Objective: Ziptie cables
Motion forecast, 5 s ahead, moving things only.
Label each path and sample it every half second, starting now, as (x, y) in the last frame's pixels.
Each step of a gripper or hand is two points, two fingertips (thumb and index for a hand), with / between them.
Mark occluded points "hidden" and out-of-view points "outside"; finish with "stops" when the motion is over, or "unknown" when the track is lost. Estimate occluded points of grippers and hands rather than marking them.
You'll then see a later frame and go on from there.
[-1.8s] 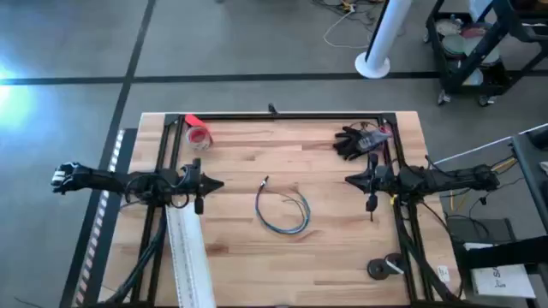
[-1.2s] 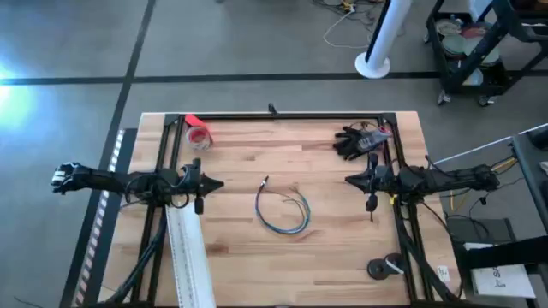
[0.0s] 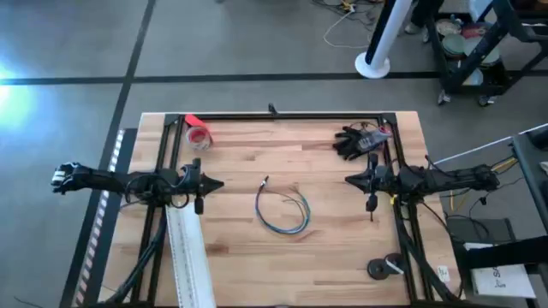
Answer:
black zip tie: (370, 186) (370, 186) (370, 186) (370, 186) (370, 186) (370, 186) (370, 186) (370, 186) (353, 191) (324, 202) (301, 205)
left gripper: (224, 182)/(224, 185) (224, 182)/(224, 185) (224, 182)/(224, 185) (221, 169)/(222, 171) (218, 155)/(219, 158) (217, 143)/(219, 146) (234, 142)/(235, 144) (253, 148)/(254, 151) (259, 158)/(260, 161) (261, 169)/(261, 171) (262, 173)/(262, 176)
right gripper: (345, 178)/(345, 181) (345, 178)/(345, 181) (345, 178)/(345, 181) (349, 181)/(348, 185) (354, 185)/(350, 190) (360, 190)/(354, 196) (371, 198)/(363, 202) (372, 201)/(367, 203) (360, 204)/(357, 206) (339, 211)/(337, 213) (321, 205)/(319, 208)

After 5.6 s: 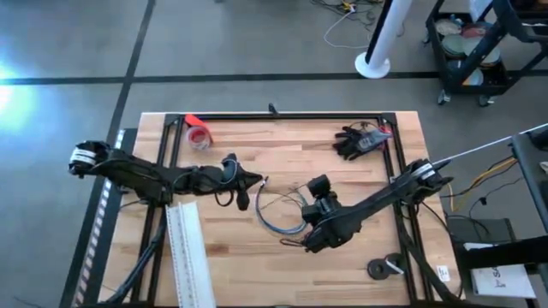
black zip tie: (278, 198) (269, 206) (271, 208) (271, 209) (271, 209) (269, 209) (267, 209) (270, 208) stops
left gripper: (263, 176)/(263, 179) (277, 194)/(277, 201) (271, 199)/(270, 210) (250, 185)/(250, 195) (240, 180)/(240, 188) (240, 182)/(240, 190) (241, 182)/(241, 190) (241, 182)/(241, 189) (241, 181)/(241, 188) (240, 177)/(241, 184) (240, 173)/(241, 181)
right gripper: (302, 187)/(301, 188) (287, 197)/(281, 203) (289, 206)/(282, 213) (282, 196)/(276, 201) (278, 188)/(269, 188) (275, 186)/(263, 184) (271, 185)/(259, 183) (271, 184)/(259, 184) (269, 184)/(258, 185) (266, 185)/(256, 186) (263, 186)/(253, 188)

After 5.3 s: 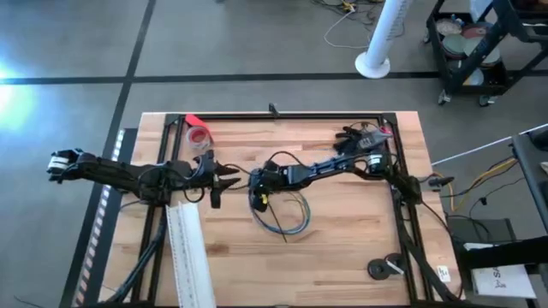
black zip tie: (271, 207) (271, 207) (271, 207) (271, 207) (271, 207) (275, 205) (280, 203) (284, 195) (285, 170) (268, 191) (259, 204)
left gripper: (240, 170)/(241, 179) (240, 171)/(241, 179) (237, 173)/(239, 180) (239, 175)/(240, 183) (239, 175)/(240, 183) (238, 183)/(237, 193) (236, 192)/(235, 203) (237, 197)/(235, 209) (245, 190)/(244, 202) (251, 192)/(250, 206) (247, 193)/(245, 207)
right gripper: (261, 187)/(252, 189) (257, 186)/(248, 192) (263, 192)/(255, 198) (271, 201)/(263, 207) (272, 204)/(265, 209) (281, 205)/(276, 210) (289, 207)/(286, 211) (298, 202)/(296, 205) (303, 181)/(302, 183) (294, 201)/(293, 204) (285, 212)/(284, 215)
human hand: outside outside outside outside outside outside outside outside (25, 230)/(26, 241) (38, 171)/(39, 181) (33, 107)/(40, 115)

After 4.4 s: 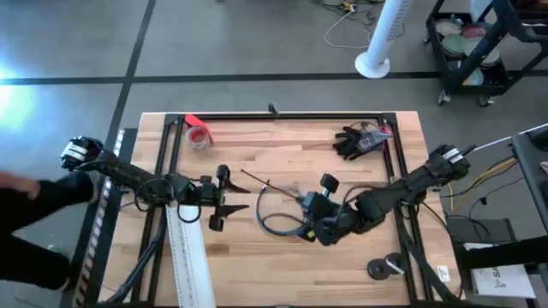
black zip tie: (273, 187) (260, 202) (255, 211) (252, 214) (251, 213) (251, 211) (251, 212) stops
left gripper: (251, 192)/(250, 205) (248, 193)/(246, 207) (244, 195)/(240, 207) (240, 199)/(236, 208) (237, 199)/(234, 206) (235, 200)/(235, 203) (237, 202)/(236, 204) (234, 209)/(233, 212) (235, 210)/(232, 216) (235, 207)/(230, 218) (234, 205)/(230, 216)
right gripper: (296, 198)/(295, 200) (286, 210)/(286, 213) (278, 218)/(277, 220) (272, 219)/(271, 222) stops
human hand: (33, 187)/(33, 198) (35, 119)/(41, 127) (22, 60)/(33, 67) (9, 18)/(19, 26) outside outside outside outside outside outside outside

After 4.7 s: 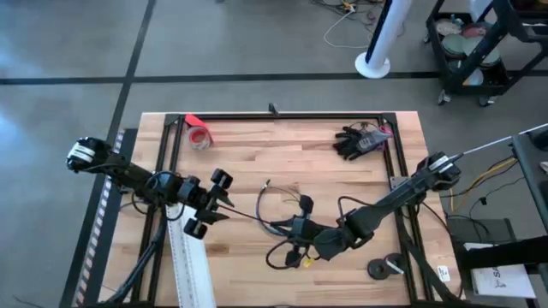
left gripper: (235, 206)/(230, 217) (234, 205)/(230, 214) (234, 203)/(231, 212) (234, 202)/(231, 209) (234, 202)/(231, 209) (234, 204)/(232, 206) (236, 203)/(234, 206) (235, 201)/(232, 207) (233, 198)/(230, 205) (232, 195)/(230, 202) (232, 191)/(230, 198)

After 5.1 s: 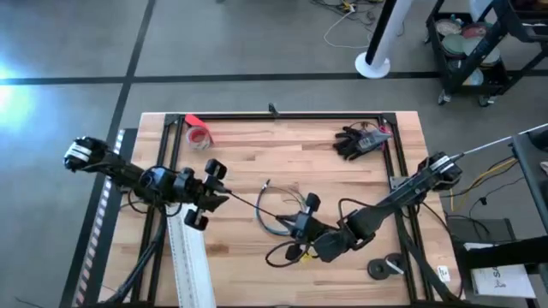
black zip tie: (253, 205) (253, 205) (253, 205) (253, 205) (253, 205) (255, 205) (252, 207) (260, 200) (268, 198) (274, 196) (275, 195)
left gripper: (232, 191)/(230, 198) (231, 189)/(230, 196) (231, 190)/(230, 195) (230, 191)/(230, 194) (230, 191)/(230, 194) (231, 191)/(230, 194) (235, 191)/(234, 195) (246, 184)/(245, 188) (252, 182)/(251, 186) stops
right gripper: (275, 216)/(275, 218) (275, 216)/(275, 218) (275, 216)/(275, 218) (275, 216)/(275, 218) (275, 215)/(274, 219) (283, 214)/(278, 228) (302, 213)/(297, 228) (309, 219)/(303, 234) (302, 221)/(298, 237) (294, 222)/(291, 237) (288, 225)/(287, 237)

